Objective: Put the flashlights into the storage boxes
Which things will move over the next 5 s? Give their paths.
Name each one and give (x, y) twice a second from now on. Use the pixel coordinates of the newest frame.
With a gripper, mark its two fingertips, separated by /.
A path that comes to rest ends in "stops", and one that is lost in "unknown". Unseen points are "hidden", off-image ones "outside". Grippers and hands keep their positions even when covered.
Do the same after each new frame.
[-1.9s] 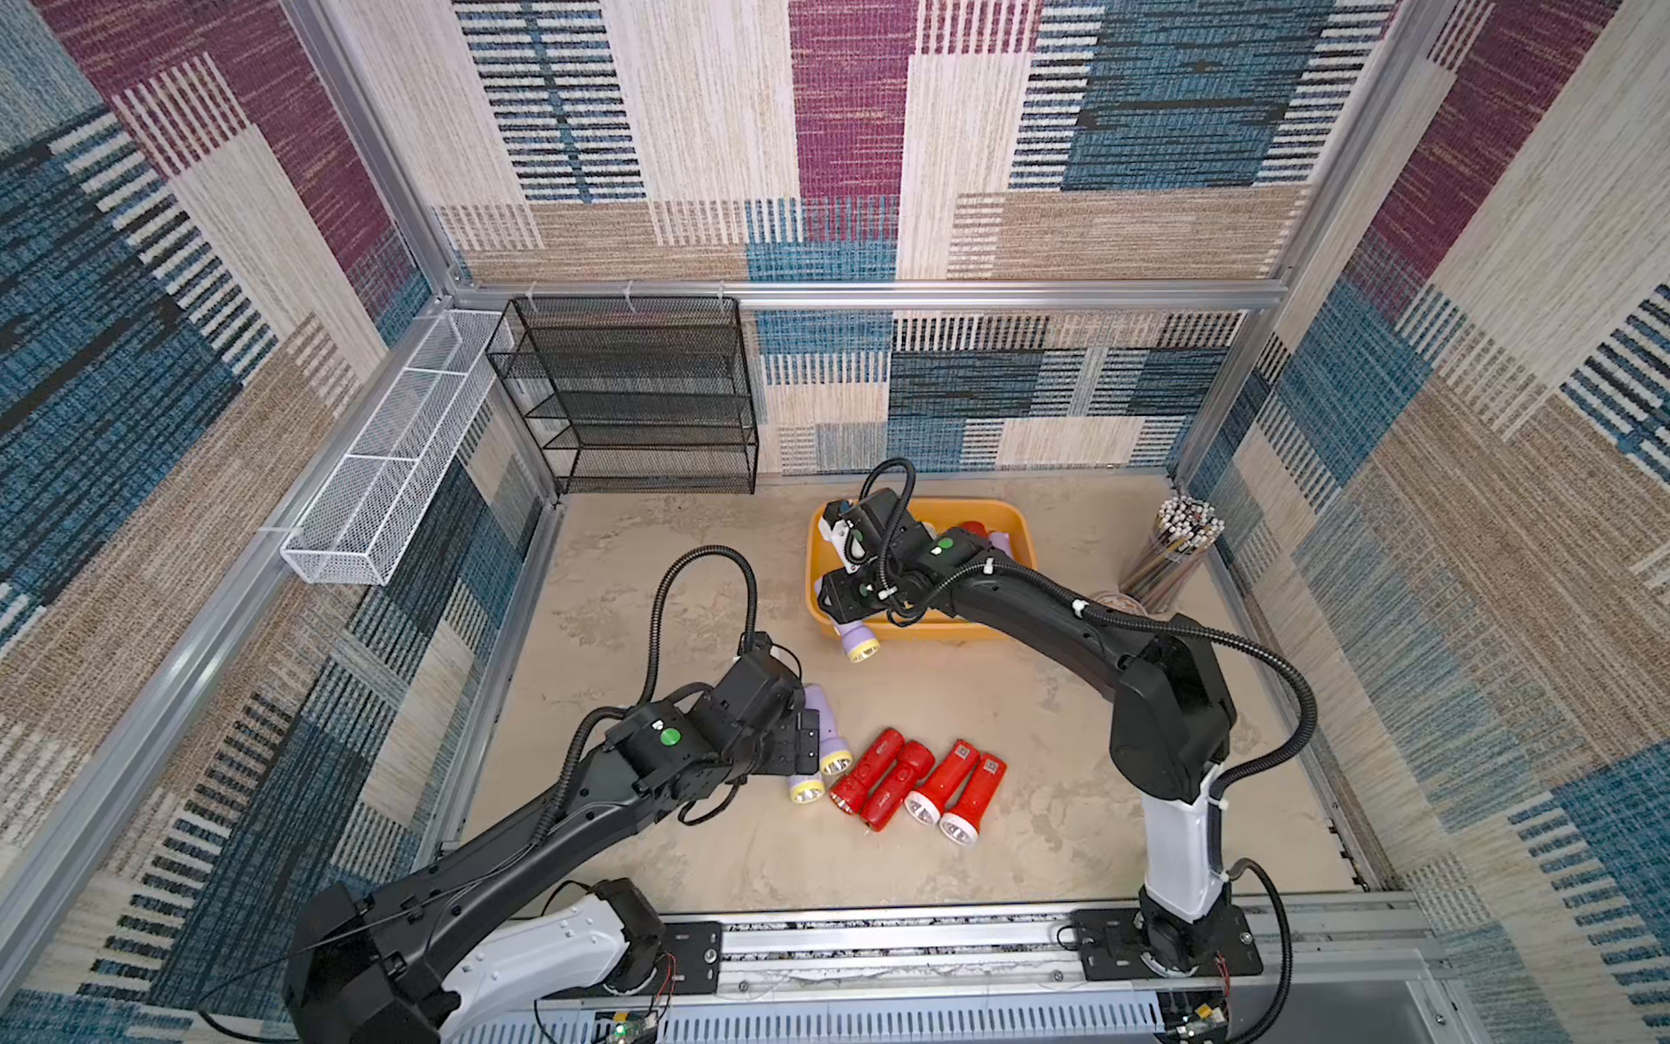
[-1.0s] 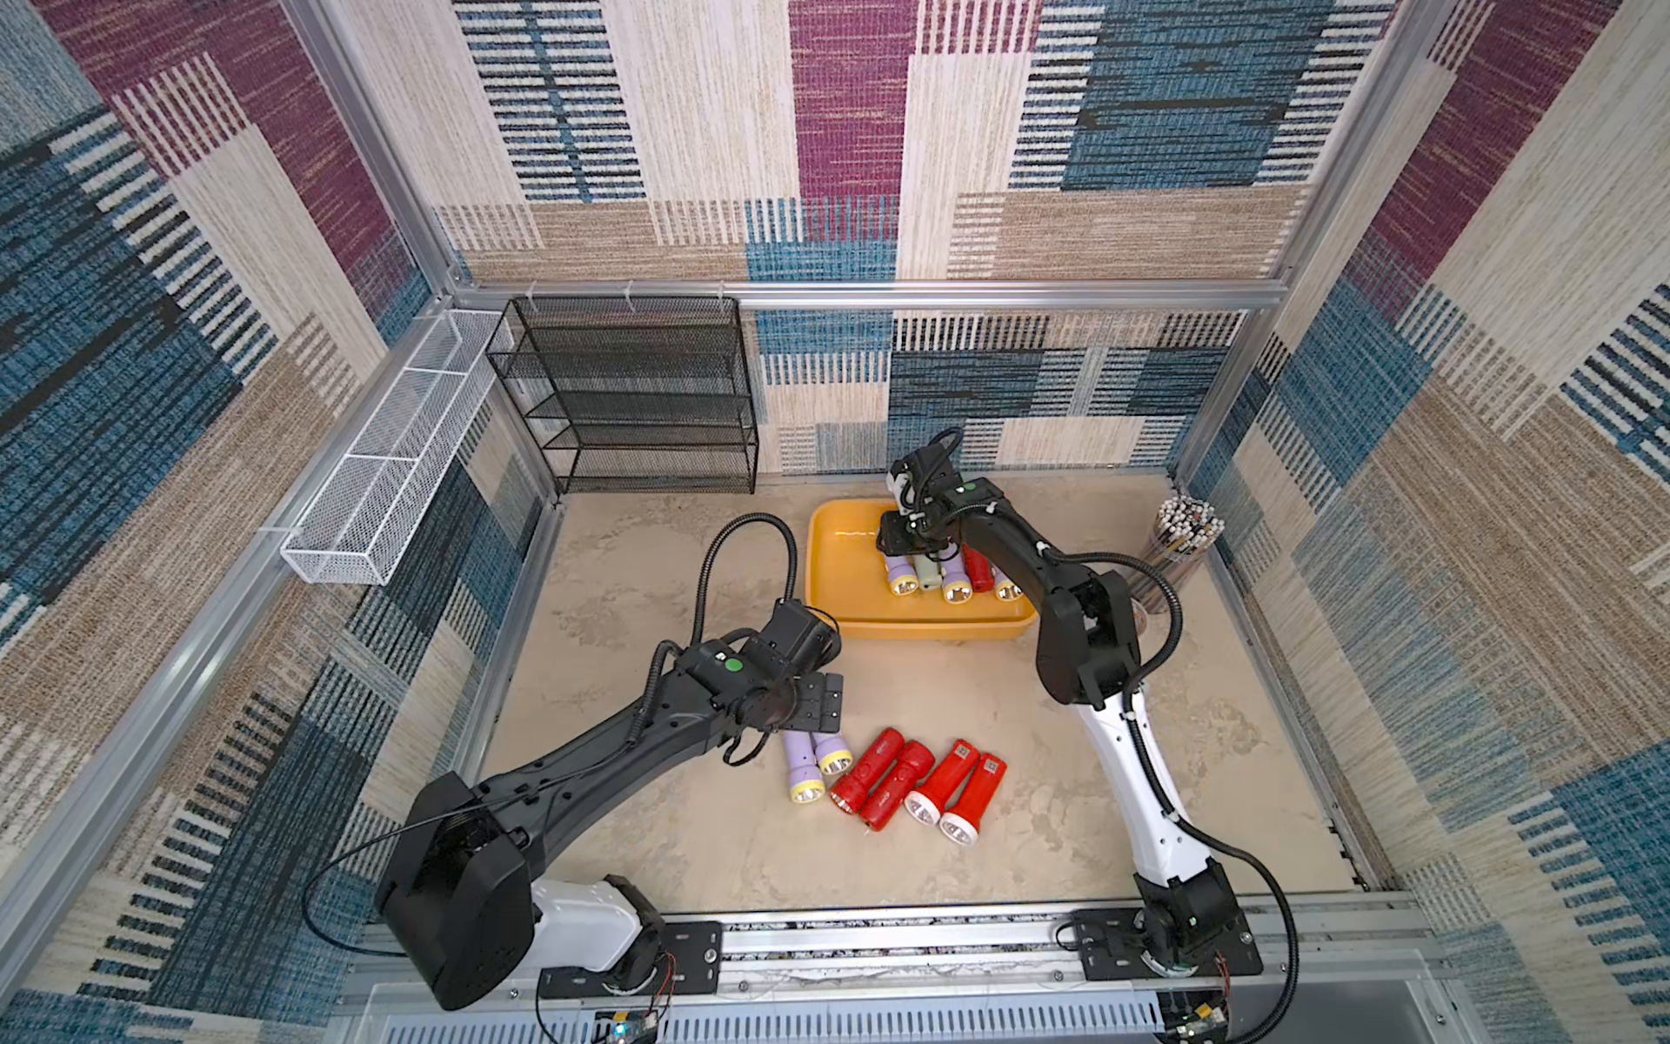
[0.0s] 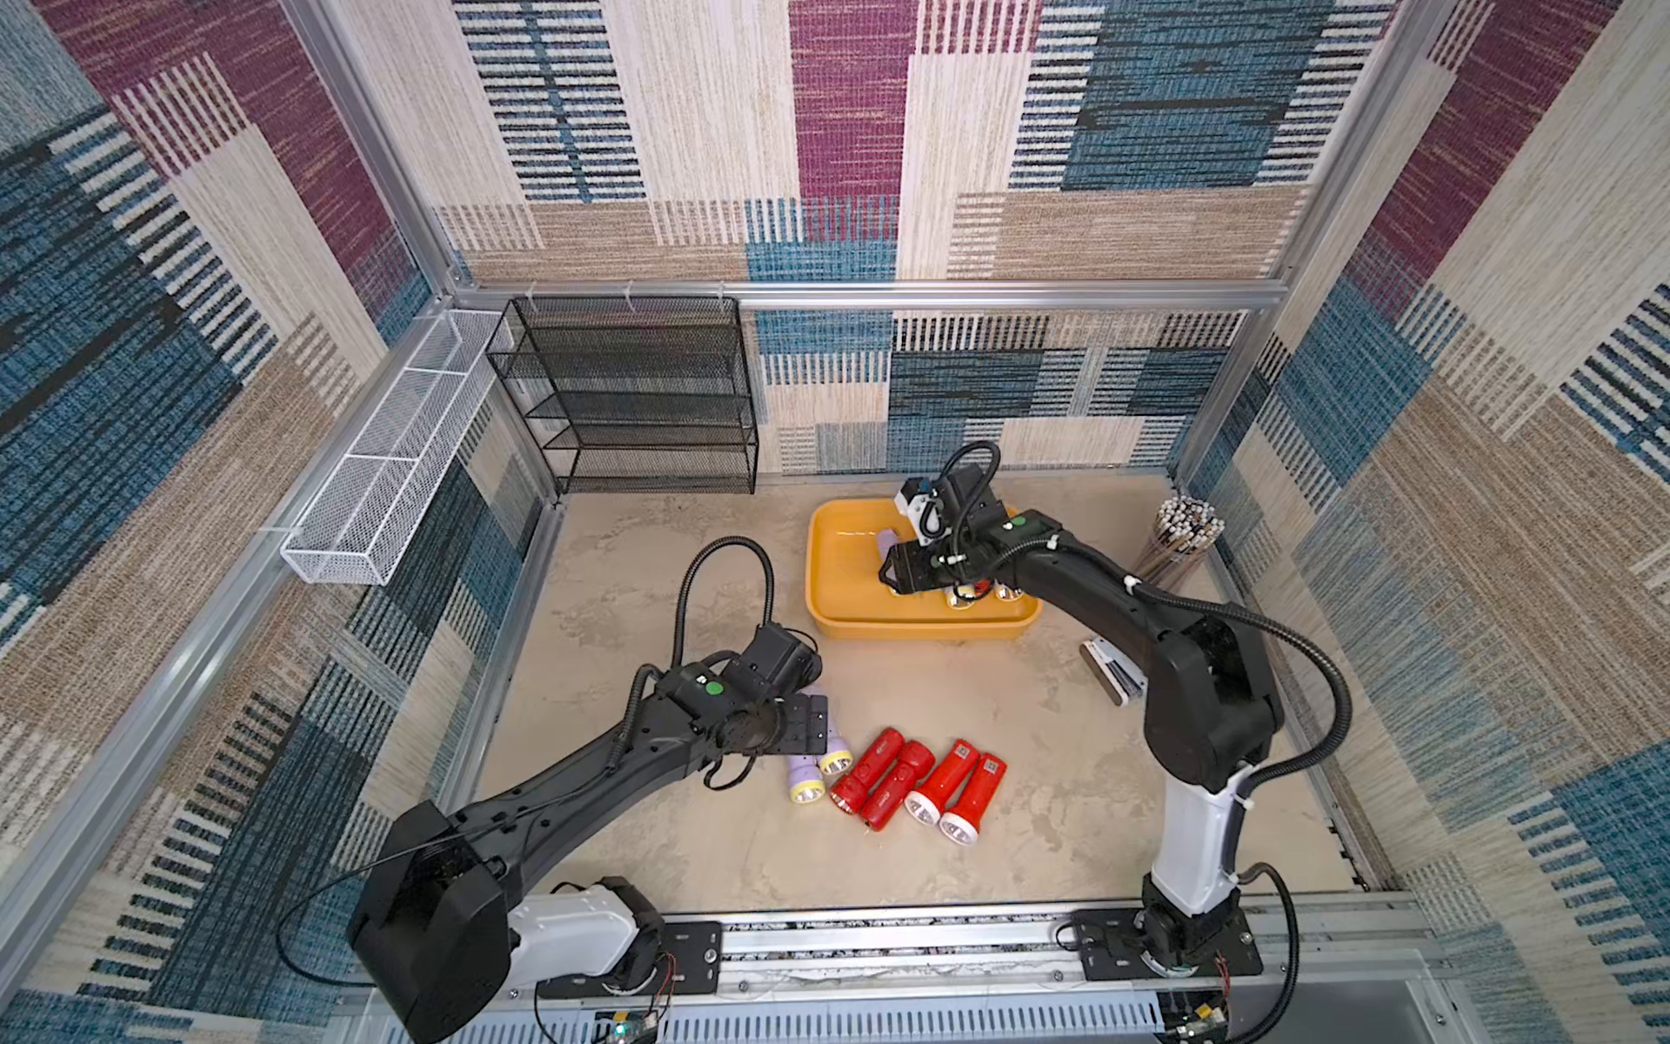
purple flashlight: (801, 760) (801, 760) (801, 760) (796, 760) (808, 710) (820, 660) (832, 611) (853, 580) (867, 565) stops
robot's left gripper: (753, 729)/(820, 728) (742, 763)/(802, 756) (751, 763)/(801, 756) (760, 748)/(805, 742) (772, 746)/(796, 743) (775, 725)/(800, 721) (819, 593)/(844, 590) (848, 547)/(869, 543) (861, 563)/(879, 556) (863, 557)/(896, 542) (848, 597)/(890, 588)
robot's right gripper: (881, 575)/(912, 570) (887, 667)/(939, 650) (906, 691)/(956, 670) (907, 693)/(957, 672) (908, 693)/(958, 670) (908, 690)/(959, 667) (915, 681)/(968, 657) (922, 660)/(979, 639) (928, 654)/(988, 635) (933, 652)/(994, 635) (940, 670)/(1000, 653)

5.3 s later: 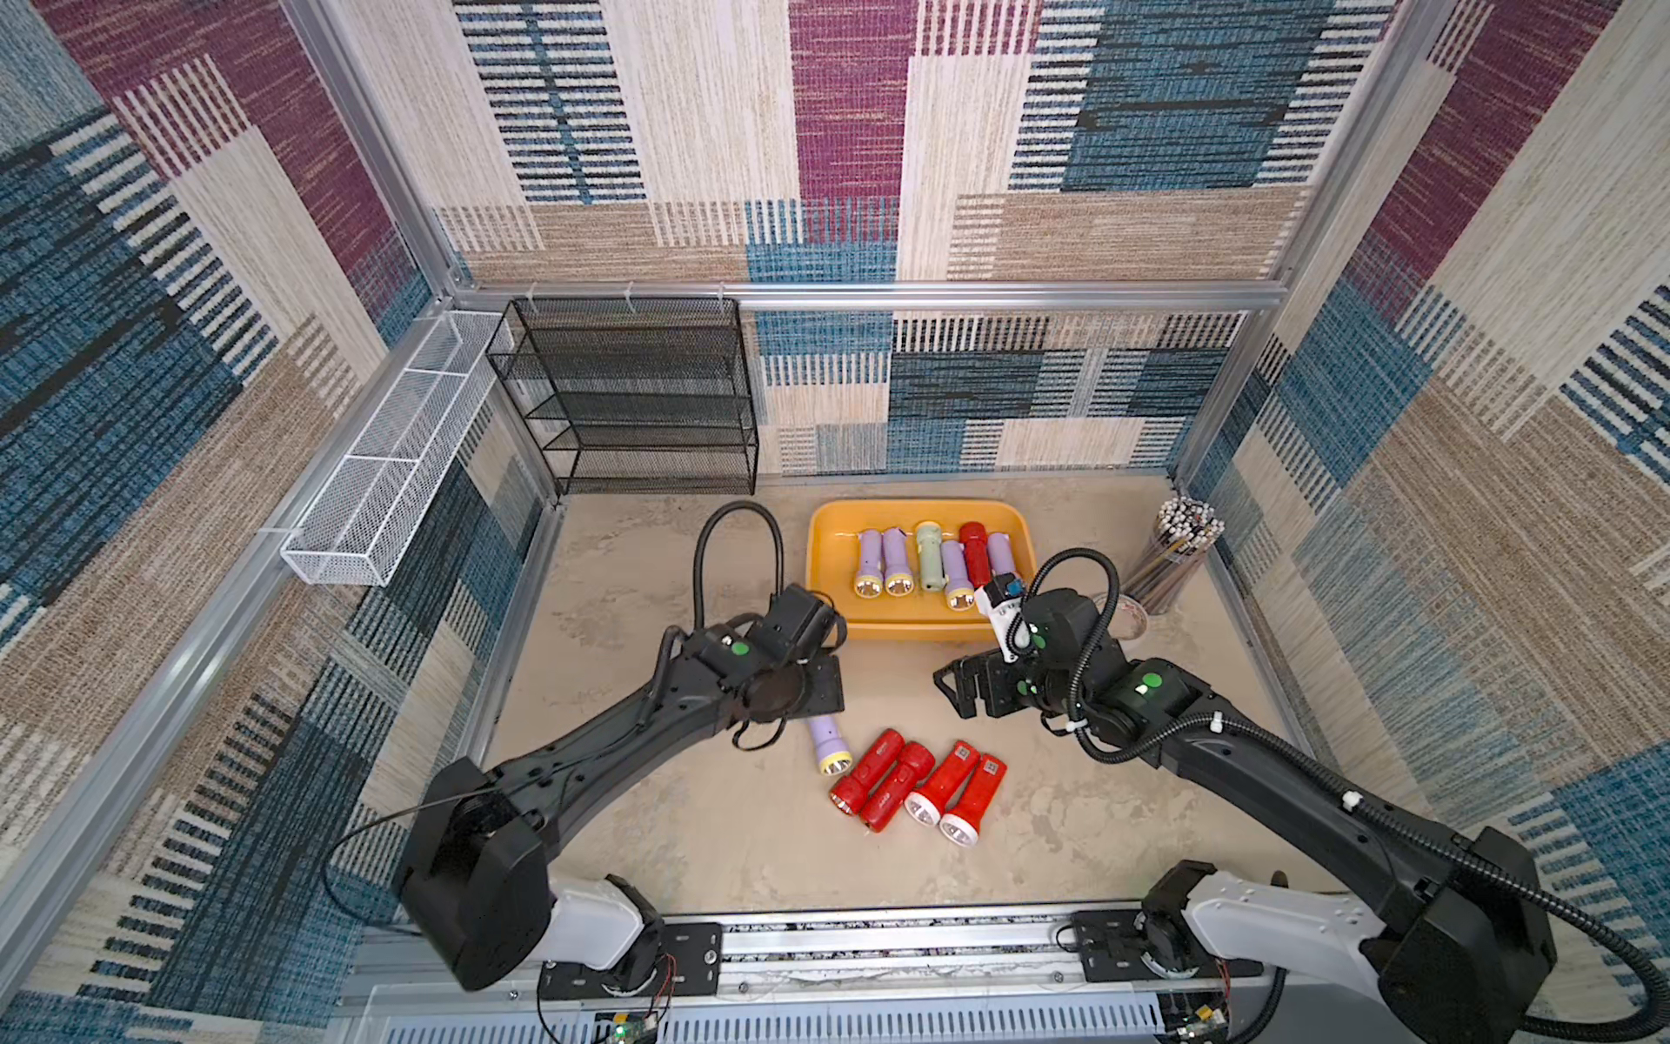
purple flashlight: (825, 728) (825, 728) (825, 728) (825, 728) (827, 730) (831, 711) (835, 684) (843, 614) (840, 565) stops
robot's left gripper: (791, 697)/(838, 690) (746, 766)/(792, 751) (753, 748)/(800, 733) (797, 709)/(844, 698) (811, 700)/(857, 691) (805, 715)/(836, 709) (810, 698)/(835, 693) (827, 571)/(853, 569) (829, 540)/(851, 539) (827, 548)/(851, 547) (839, 538)/(866, 536)

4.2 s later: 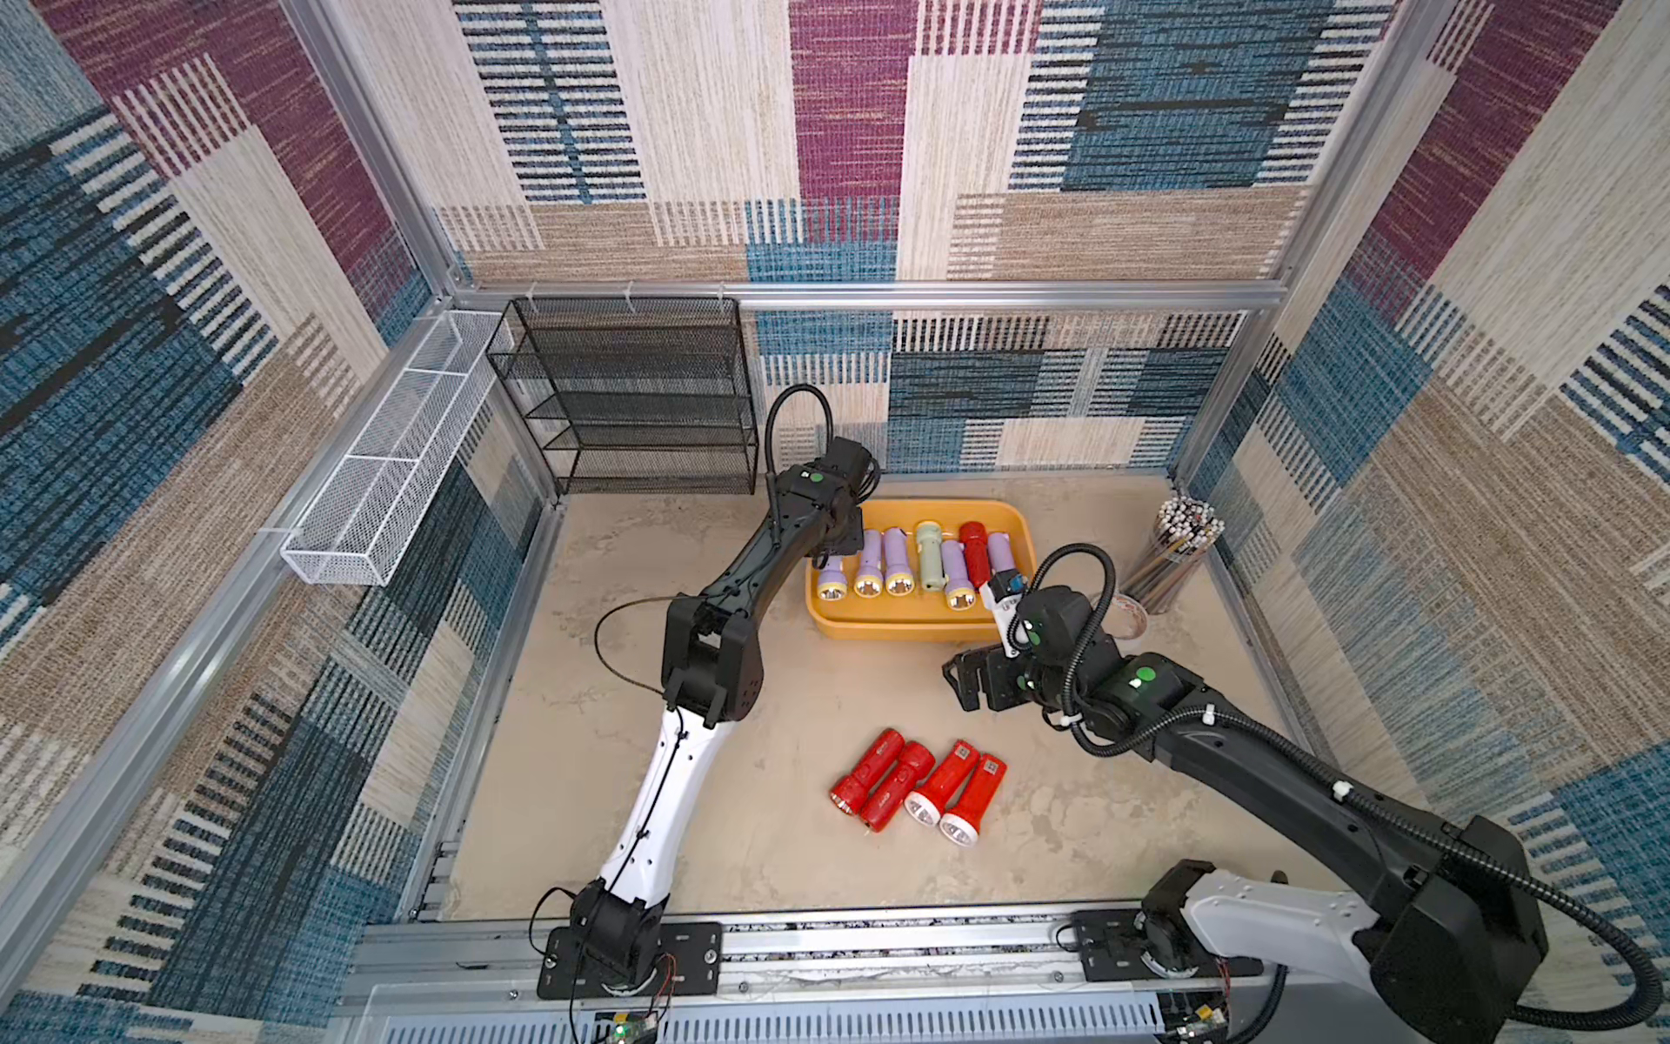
robot's left gripper: (823, 545)/(845, 544) (831, 545)/(857, 543) (854, 548)/(885, 548) (804, 682)/(849, 687) (773, 760)/(831, 770) (793, 746)/(851, 758) (808, 721)/(866, 738) (802, 717)/(860, 734) (793, 724)/(851, 741) stops
robot's right gripper: (945, 669)/(1007, 652) (946, 666)/(1010, 652) (951, 671)/(1014, 659) (958, 697)/(1020, 687) (965, 733)/(1026, 735) (987, 745)/(1030, 756) (980, 778)/(1022, 791) (974, 781)/(1013, 793) (972, 782)/(1009, 794) (967, 778)/(1004, 789) (963, 770)/(993, 780)

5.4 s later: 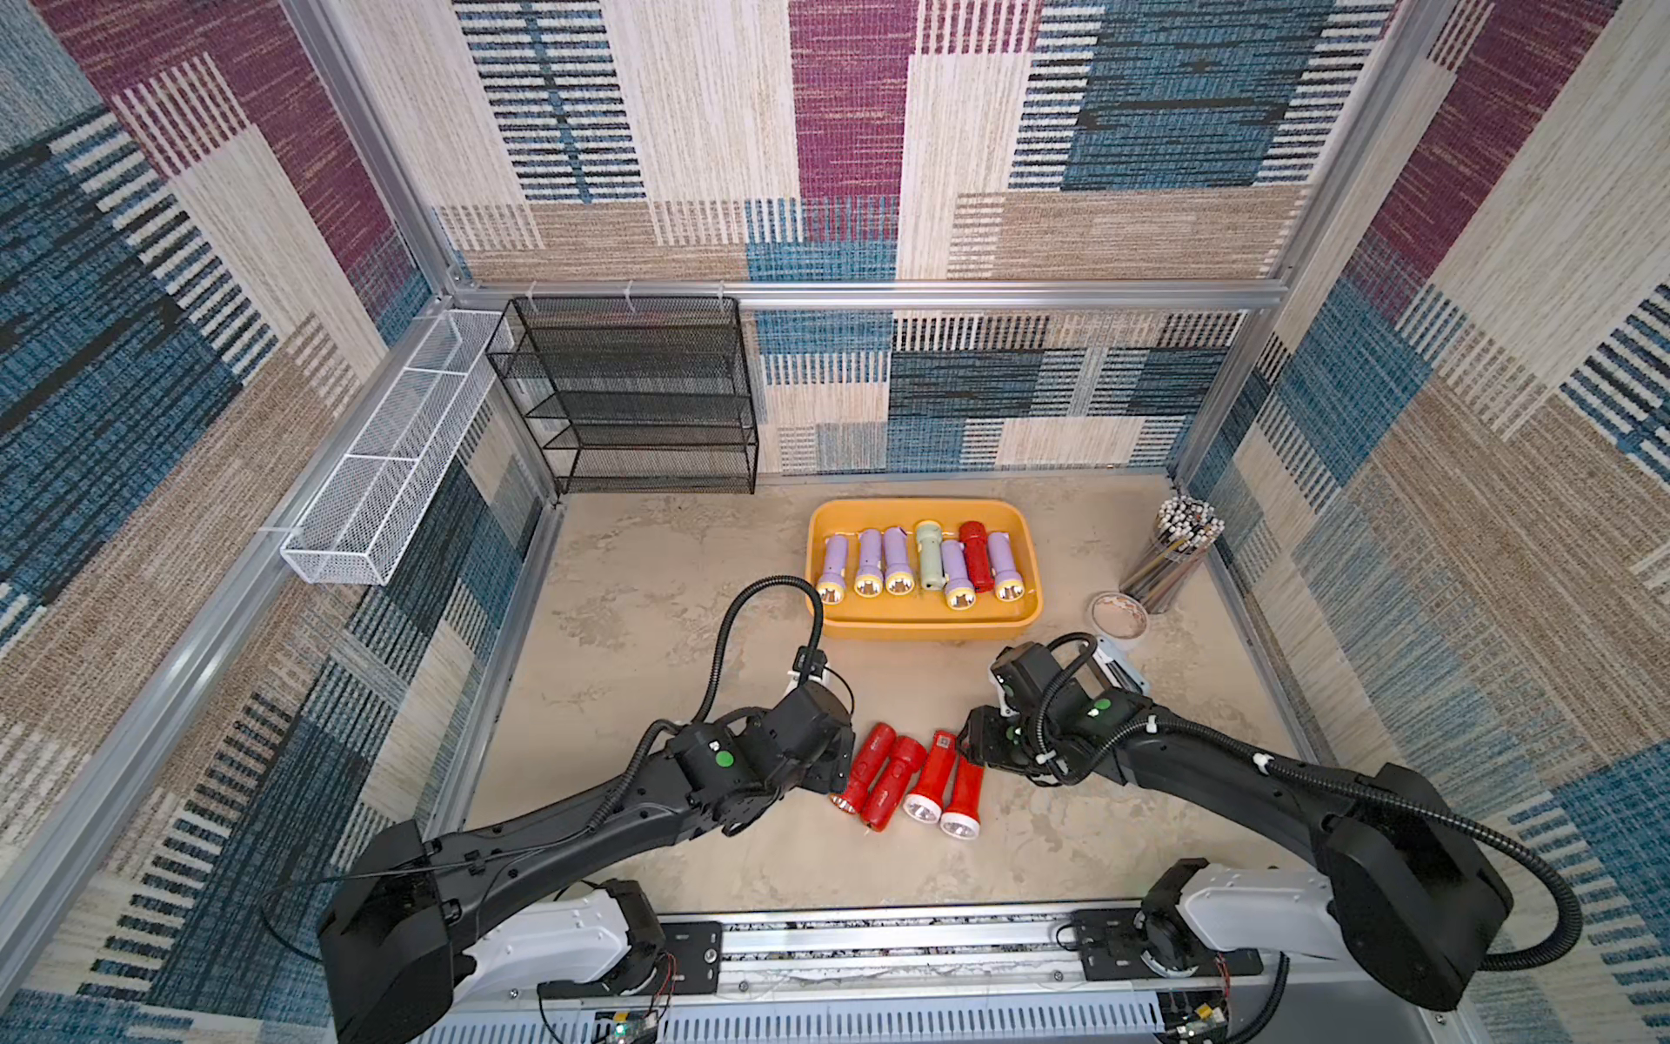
red flashlight with white head: (965, 791) (986, 796) (994, 799) (991, 797) (989, 795) (986, 758) (978, 651) (973, 543) stops
robot's left gripper: (787, 728)/(846, 744) (780, 729)/(840, 745) (782, 727)/(842, 744) (780, 710)/(841, 727) (784, 715)/(844, 733) (783, 715)/(844, 733) (788, 681)/(849, 696) (786, 664)/(844, 673) (797, 661)/(853, 671) (792, 679)/(847, 687) (783, 722)/(838, 729)
robot's right gripper: (955, 745)/(987, 753) (950, 751)/(995, 760) (965, 776)/(1002, 783) (960, 746)/(988, 751) (978, 771)/(1000, 775) (975, 751)/(994, 754) (963, 619)/(983, 621) (958, 517)/(976, 517) (961, 530)/(998, 527) (970, 584)/(1012, 584) (958, 721)/(998, 721)

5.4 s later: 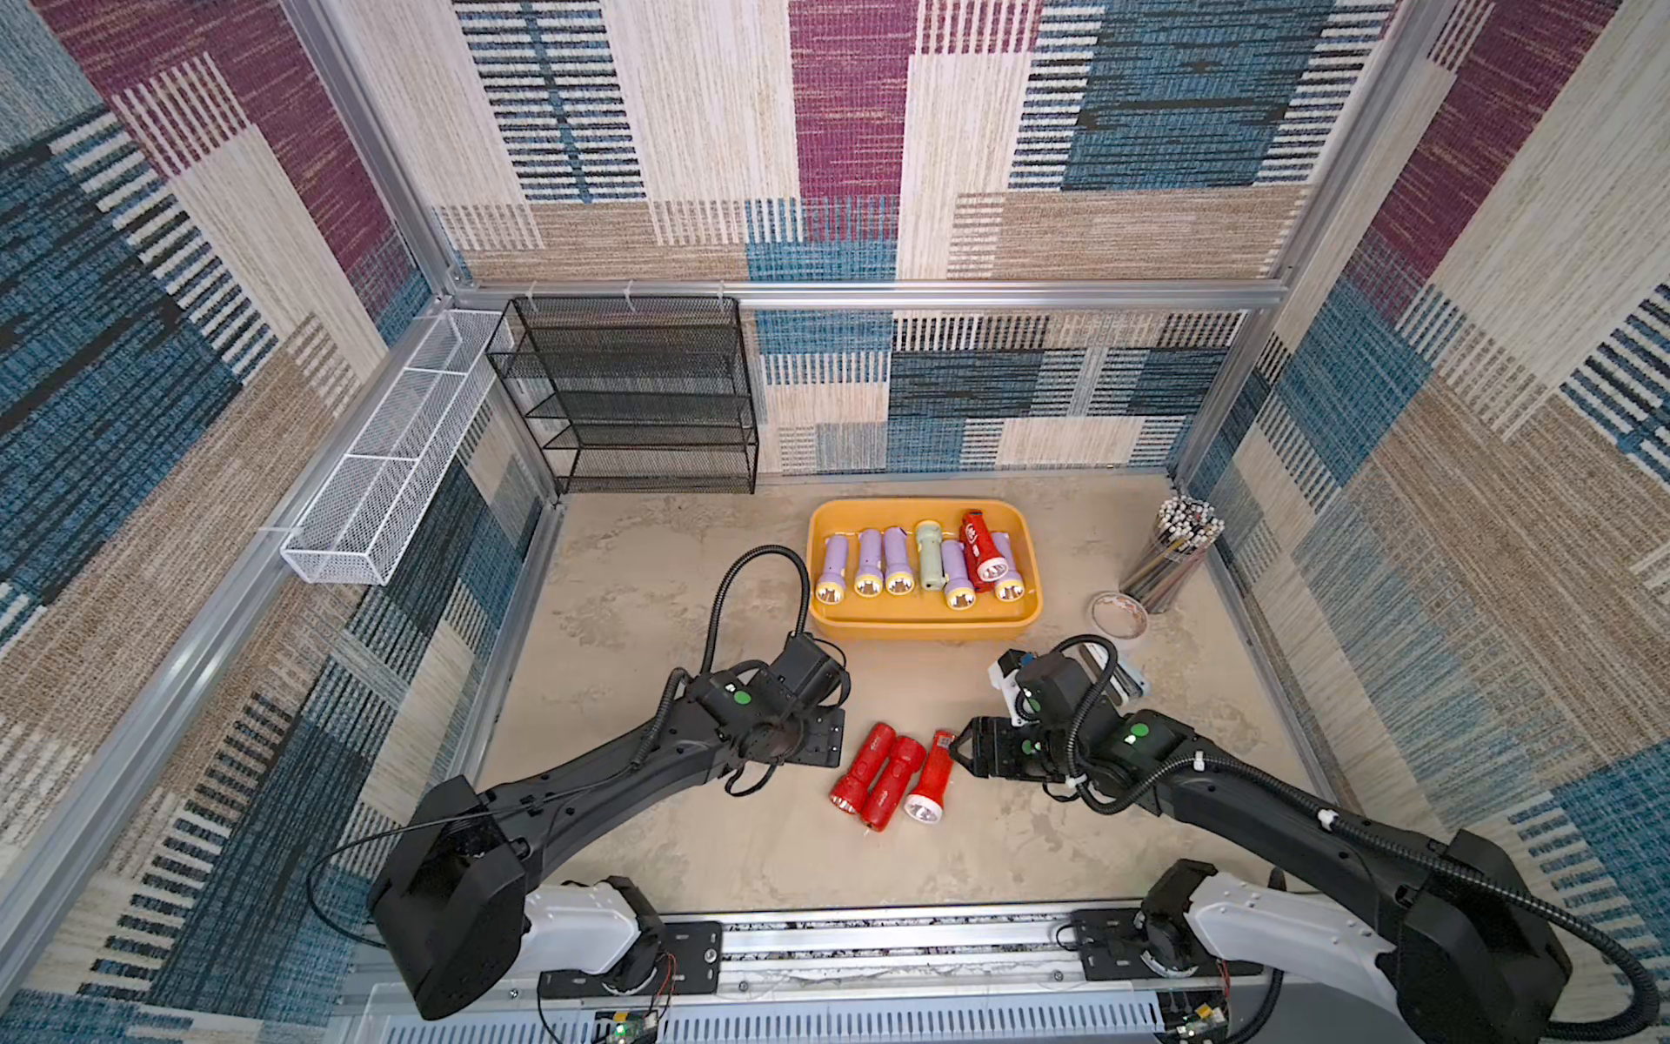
red flashlight with white head: (932, 775) (932, 775) (930, 774) (927, 770) (930, 750) (935, 673) (947, 589) (947, 545) stops
robot's left gripper: (781, 733)/(835, 739) (778, 741)/(832, 747) (780, 742)/(834, 749) (776, 744)/(830, 752) (771, 744)/(825, 752) (768, 742)/(822, 750) (767, 735)/(821, 743) (769, 723)/(824, 731) (770, 717)/(824, 724) (754, 732)/(810, 735) (747, 755)/(803, 757)
robot's right gripper: (949, 752)/(989, 756) (935, 750)/(975, 755) (921, 744)/(953, 748) (905, 738)/(935, 739) (911, 722)/(936, 722) (915, 644)/(941, 642) (936, 553)/(961, 550) (936, 518)/(958, 513) (941, 521)/(983, 512) (928, 612)/(969, 605) (917, 739)/(953, 734)

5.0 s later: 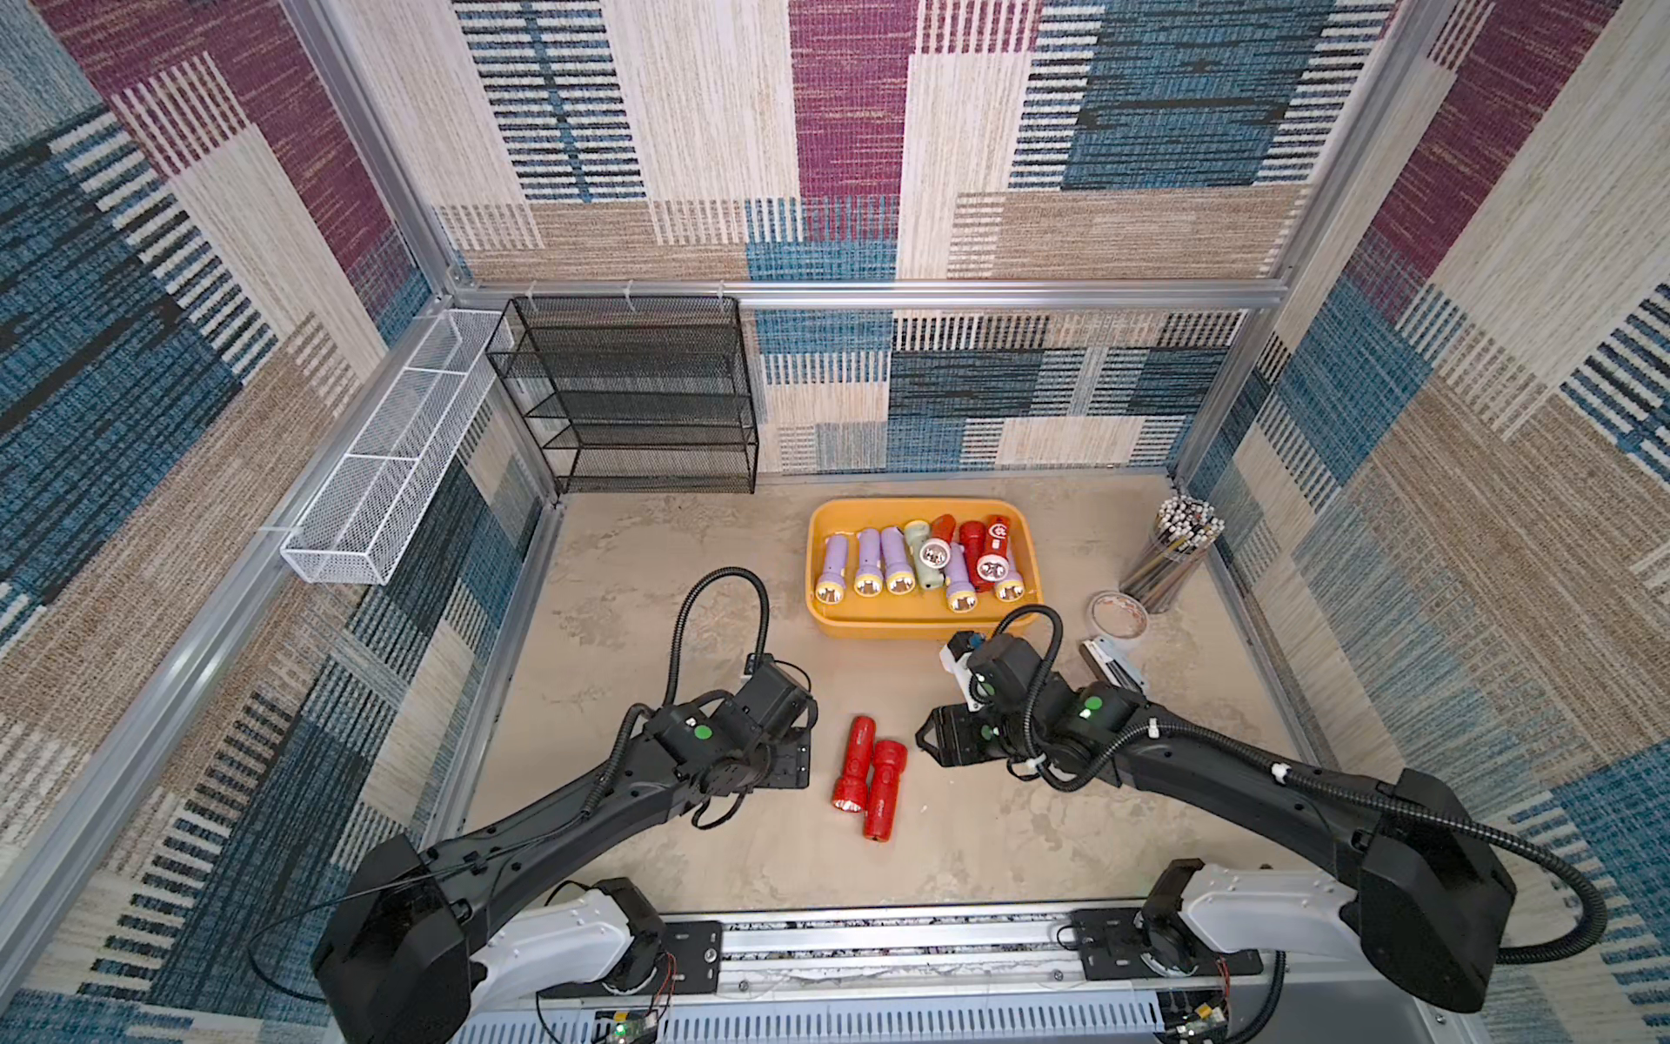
all-red flashlight: (885, 791) (885, 791) (885, 791) (887, 793) (896, 782) (910, 757) (951, 653) (969, 570) (965, 553) stops
robot's left gripper: (747, 755)/(803, 757) (742, 761)/(798, 762) (735, 769)/(790, 770) (730, 777)/(786, 777) (731, 774)/(787, 775) (733, 771)/(789, 772) (752, 760)/(807, 761) (781, 718)/(834, 724) (783, 714)/(835, 720) (765, 732)/(819, 735) (757, 757)/(811, 759)
robot's right gripper: (917, 739)/(953, 734) (885, 801)/(929, 794) (870, 800)/(914, 794) (872, 794)/(908, 790) (879, 788)/(907, 784) (885, 757)/(912, 753) (943, 617)/(970, 617) (954, 539)/(977, 538) (942, 530)/(983, 528) (944, 579)/(987, 578) (918, 727)/(976, 719)

